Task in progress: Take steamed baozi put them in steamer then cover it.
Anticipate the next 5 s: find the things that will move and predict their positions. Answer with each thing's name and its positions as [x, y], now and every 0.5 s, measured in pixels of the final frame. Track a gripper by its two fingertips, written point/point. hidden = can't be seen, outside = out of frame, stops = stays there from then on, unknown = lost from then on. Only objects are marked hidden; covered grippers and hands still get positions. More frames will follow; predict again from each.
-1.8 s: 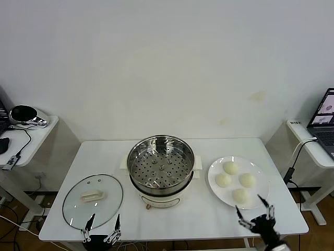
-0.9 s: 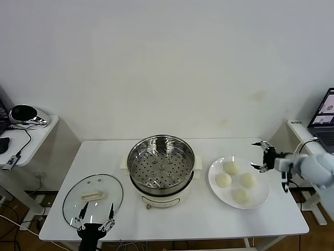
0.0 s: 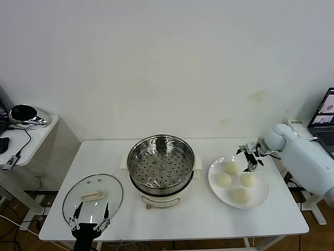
white baozi: [231, 167] [231, 167] [231, 167] [231, 167] [225, 151] [219, 135] [200, 122] [168, 136] [162, 147] [160, 151] [160, 151]
robot's left gripper: [83, 203]/[108, 204] [82, 203]/[108, 204] [83, 202]/[108, 204] [82, 202]/[108, 204] [81, 201]/[107, 203] [84, 200]/[109, 202] [80, 199]/[105, 201] [75, 198]/[101, 198] [72, 197]/[98, 198] stops
robot's right gripper: [238, 156]/[244, 173] [233, 160]/[238, 175] [231, 160]/[236, 175] [233, 163]/[237, 174] [235, 159]/[238, 169] [229, 133]/[232, 144] [194, 118]/[200, 129] [164, 134]/[175, 141] [157, 145]/[169, 149] [154, 149]/[169, 152] [156, 133]/[173, 142]

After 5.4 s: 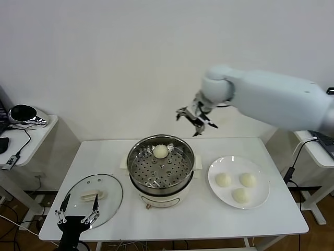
white baozi: [223, 180] [223, 180] [223, 180] [223, 180] [223, 180] [223, 179] [224, 175] [215, 151] [194, 133] [162, 150] [147, 161]
robot's left gripper: [70, 195]/[97, 195] [71, 194]/[98, 195] [67, 194]/[94, 195] [65, 195]/[93, 195] [66, 196]/[93, 196] [67, 195]/[94, 195] [67, 194]/[95, 194] [71, 191]/[98, 192] [69, 188]/[96, 189] stops
robot's right gripper: [186, 122]/[200, 138] [224, 141]/[233, 160] [230, 159]/[238, 177] [225, 167]/[232, 184] [223, 172]/[229, 189] [223, 174]/[228, 188] [225, 169]/[229, 182] [221, 135]/[225, 149] [189, 126]/[193, 141] [160, 145]/[162, 160] [149, 156]/[150, 170]

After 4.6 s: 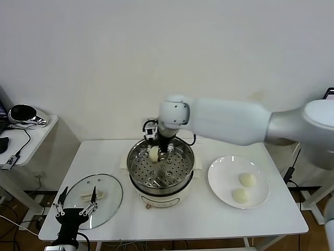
white baozi: [156, 154] [145, 163] stops
white baozi: [241, 196] [241, 196] [241, 196] [241, 196] [241, 196] [241, 196] [241, 196] [241, 196] [240, 187] [238, 172] [199, 151]
robot's right gripper: [157, 148]/[159, 163] [147, 157]/[148, 171] [146, 152]/[147, 170] [174, 134]/[177, 153] [227, 145]/[234, 164] [247, 172]/[255, 191] [246, 185]/[254, 204] [241, 188]/[247, 204] [242, 190]/[246, 202] [237, 163]/[241, 175] [197, 135]/[203, 147]

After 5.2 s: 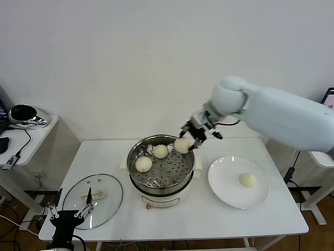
white baozi: [182, 145] [160, 167] [157, 175] stops
white baozi: [248, 180] [248, 180] [248, 180] [248, 180] [248, 180] [248, 180] [248, 180] [248, 180] [248, 180] [247, 179] [246, 158]
robot's right gripper: [179, 141]/[187, 153] [155, 163]/[168, 170] [153, 173]/[166, 177] [150, 173]/[169, 177] [170, 146]/[188, 158] [225, 141]/[236, 160] [255, 160]/[263, 179] [255, 168]/[261, 186] [250, 172]/[254, 187] [249, 175]/[251, 186] [250, 154]/[252, 166]

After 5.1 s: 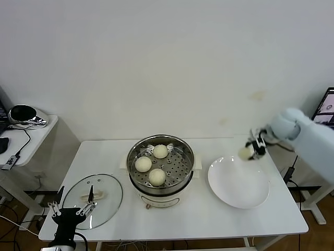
white baozi: [246, 153] [204, 136] [178, 152] [175, 161] stops
robot's left gripper: [64, 187]/[92, 187] [66, 187]/[94, 187] [63, 186]/[92, 185] [64, 186]/[92, 185] [64, 186]/[92, 185] [65, 187]/[93, 186] [66, 190]/[93, 190] [63, 192]/[85, 201] [85, 194]/[92, 207] [92, 183]/[95, 196] [91, 175]/[93, 186]
robot's right gripper: [246, 146]/[249, 158] [204, 130]/[207, 144] [181, 146]/[183, 159] [178, 154]/[179, 167] [178, 146]/[178, 165] [184, 134]/[181, 154] [198, 118]/[183, 136] [268, 147]/[244, 152] [323, 174]/[294, 171] [333, 186]/[303, 181] outside/[303, 186]

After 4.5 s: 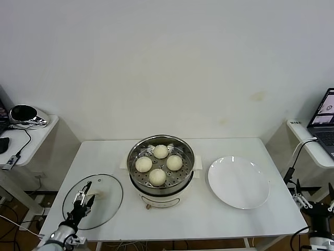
glass lid with cream handle: [93, 202] [90, 201] [87, 201] [81, 195] [84, 170] [120, 157] [145, 157] [155, 159] [161, 160] stops
robot's left gripper: [92, 183]/[95, 196] [91, 175]/[93, 186] [89, 181]/[90, 184] [81, 177]/[81, 178] [69, 145]/[71, 146] [116, 132]/[117, 134] [147, 135]/[148, 137] [158, 136]/[158, 138] [160, 138]/[160, 140] [161, 140]/[161, 141] [158, 136]/[160, 146]
robot's right gripper: [333, 186]/[303, 181] outside/[303, 186] [331, 190]/[300, 186] [325, 188]/[295, 184] [312, 186]/[284, 184] [300, 185]/[273, 184] [292, 186]/[266, 186] [290, 187]/[263, 187] [288, 188]/[261, 188] [286, 188]/[260, 188] [285, 188]/[259, 188]

